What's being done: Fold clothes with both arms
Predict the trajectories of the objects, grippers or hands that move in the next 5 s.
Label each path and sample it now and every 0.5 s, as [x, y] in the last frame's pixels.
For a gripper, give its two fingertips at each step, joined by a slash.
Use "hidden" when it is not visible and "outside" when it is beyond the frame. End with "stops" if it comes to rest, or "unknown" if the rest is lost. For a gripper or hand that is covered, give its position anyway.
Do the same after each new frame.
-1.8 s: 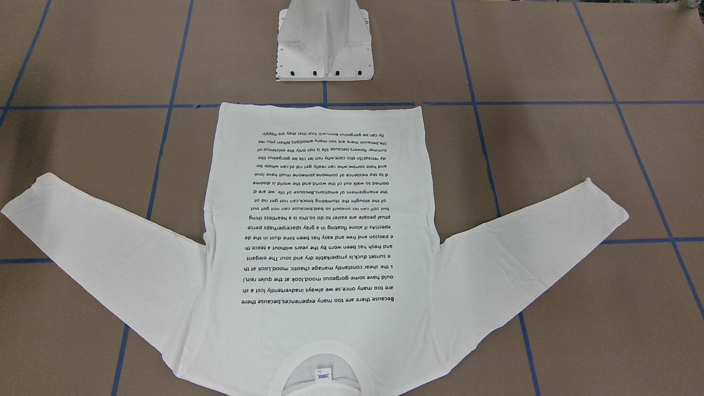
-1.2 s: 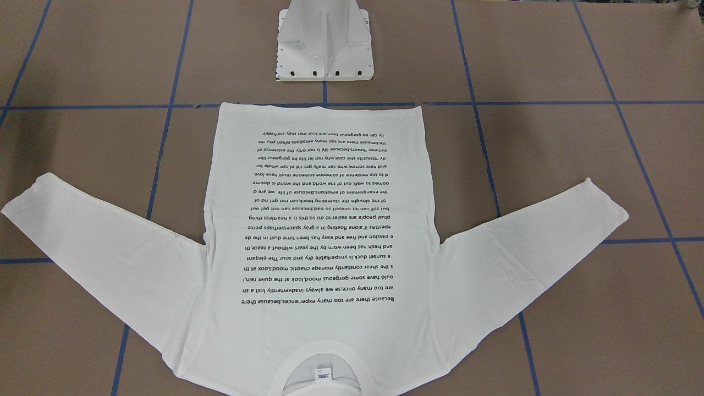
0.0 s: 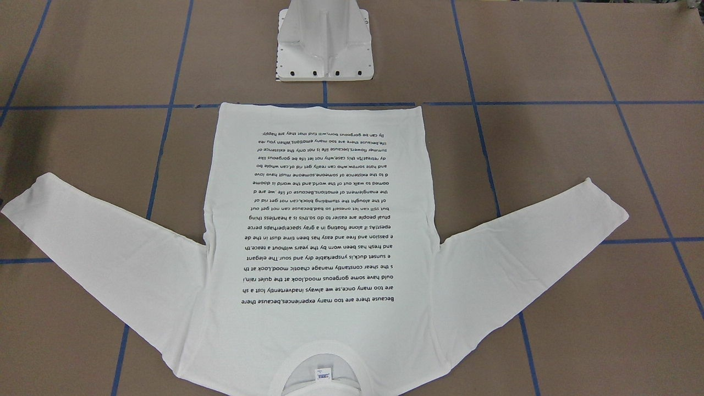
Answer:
white long-sleeved shirt: [317, 262] [317, 262] [317, 262] [317, 262] [317, 262] [318, 262] [319, 262] [327, 263] [338, 265] [347, 264] [349, 264]
robot's right gripper: [1, 205]/outside [13, 209]/outside [14, 212]/outside [21, 212]/outside [14, 212]/[8, 211] [18, 211]/[17, 211] [31, 204]/[31, 204] [88, 224]/[87, 224] [254, 241]/[253, 241] [385, 218]/[384, 218] [423, 207]/[423, 207]

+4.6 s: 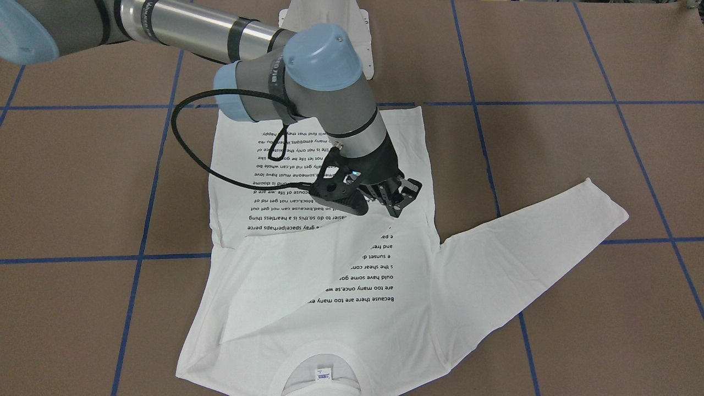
robot's left gripper: outside outside outside outside/[689, 161] [664, 188]/[628, 182] [655, 215]/[622, 210] [644, 219]/[616, 215] [636, 219]/[614, 215] [635, 217]/[614, 214] [630, 216]/[612, 213] [619, 216]/[616, 216]
robot's right gripper: [396, 214]/[395, 214] [424, 207]/[424, 206] [436, 212]/[420, 209] [409, 221]/[374, 211] [243, 222]/[215, 205] [160, 219]/[134, 202] stops

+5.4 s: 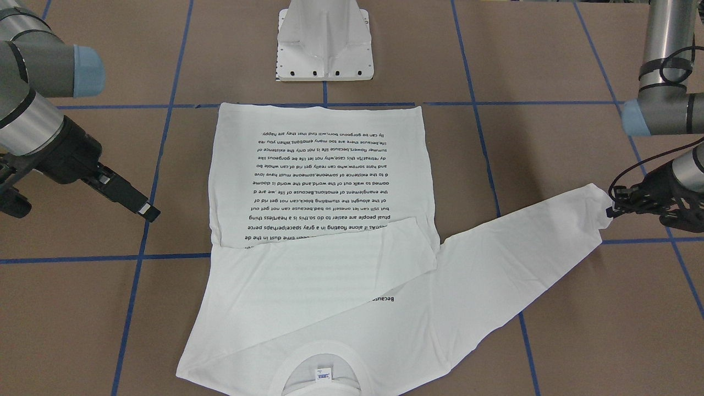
white long-sleeved shirt: [348, 264] [340, 263] [332, 261] [324, 260] stops
robot's left gripper: [608, 215]/[608, 215] [543, 215]/[543, 215] [399, 205]/[398, 205] [277, 209]/[277, 209] [223, 211]/[222, 211] [221, 223]/[217, 222] [229, 221]/[196, 215] [274, 210]/[243, 203] [346, 191]/[318, 182] [372, 183]/[345, 173] [376, 184]/[350, 175]
robot's right gripper: [156, 217]/[130, 200] [124, 221]/[97, 206] [65, 219]/[35, 207] [46, 215]/[16, 203] [46, 212]/[16, 201] [47, 211]/[17, 199] [52, 201]/[25, 189] [105, 170]/[80, 157] [204, 140]/[182, 127] [234, 124]/[215, 108] [236, 120]/[218, 103]

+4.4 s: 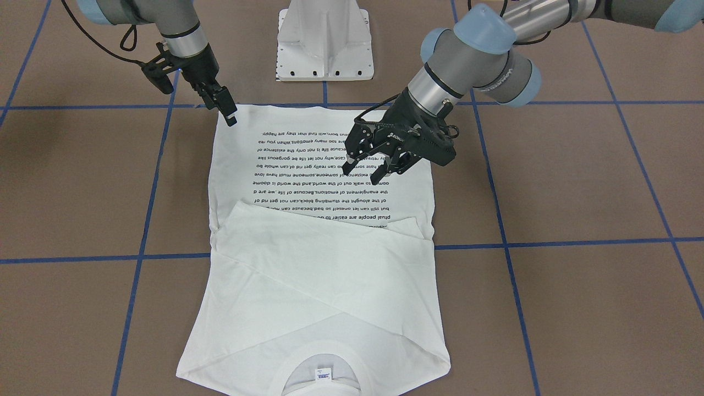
robot's left gripper: [370, 183]/[344, 173] [375, 184]/[349, 175] [376, 184]/[349, 174] [376, 183]/[349, 174] [390, 179]/[364, 172] [410, 142]/[389, 143] [419, 121]/[398, 127] [427, 107]/[406, 115] [427, 107]/[409, 115] [418, 111]/[416, 112] [409, 96]/[409, 96]
robot's right gripper: [233, 125]/[214, 110] [235, 121]/[218, 104] [235, 119]/[219, 103] [232, 113]/[226, 107] [229, 107]/[229, 106] [228, 107]/[227, 107] [228, 106]/[227, 105] [227, 106]/[227, 106] [227, 106]/[227, 105] [227, 106]/[227, 105] [225, 100]/[224, 99]

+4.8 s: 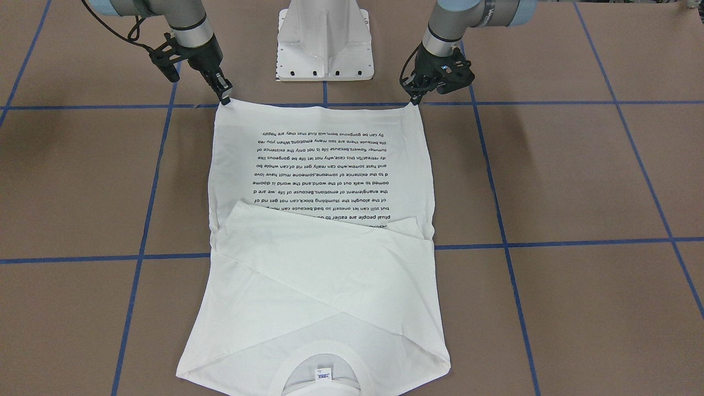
white long-sleeved shirt: [320, 257] [320, 254] [320, 250] [320, 252] [320, 271] [320, 280] stops
robot's left gripper: [413, 104]/[413, 104] [399, 71]/[399, 71] [395, 60]/[395, 60] [413, 146]/[413, 146] [431, 234]/[431, 234] [443, 280]/[443, 280] [455, 299]/[455, 299] [454, 303]/[453, 303] [468, 301]/[448, 306] stops
robot's right gripper: [227, 104]/[226, 103] [220, 85]/[220, 84] [206, 97]/[205, 97] [199, 175]/[198, 174] [197, 262]/[196, 261] [201, 312]/[200, 311] [189, 330]/[189, 329] [193, 333]/[192, 331] [199, 341]/[186, 320] [209, 265]/[194, 245] [211, 236]/[194, 215]

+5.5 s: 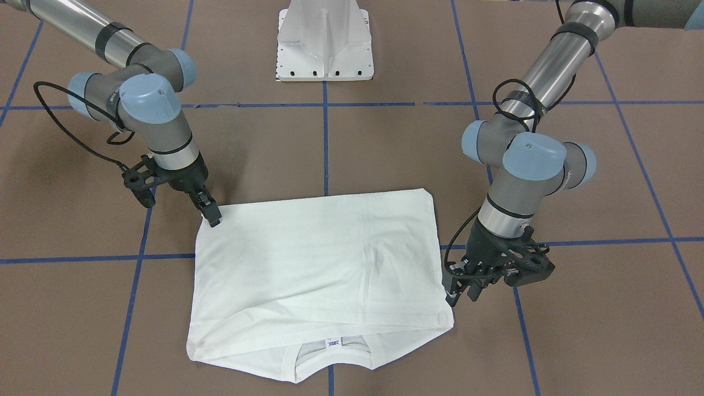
white long-sleeved shirt: [318, 283] [314, 278] [309, 272] [290, 232] [271, 188] [271, 188] [271, 188] [271, 188] [271, 188] [291, 199] [319, 215]
robot's left gripper: [470, 299]/[450, 304] [473, 299]/[452, 303] [472, 297]/[452, 302] [449, 267]/[429, 269] [408, 200]/[390, 202] [393, 161]/[374, 168] [388, 154]/[369, 161] [389, 161]/[371, 167] [392, 168]/[378, 173] [403, 188]/[403, 188] [435, 254]/[435, 254]
robot's right gripper: [216, 225]/[200, 205] [213, 219]/[208, 212] [209, 201]/[208, 200] [223, 114]/[222, 113] [227, 72]/[221, 67] [229, 99]/[203, 80] [219, 143]/[190, 124] [214, 150]/[184, 131] [214, 150]/[184, 131] stops

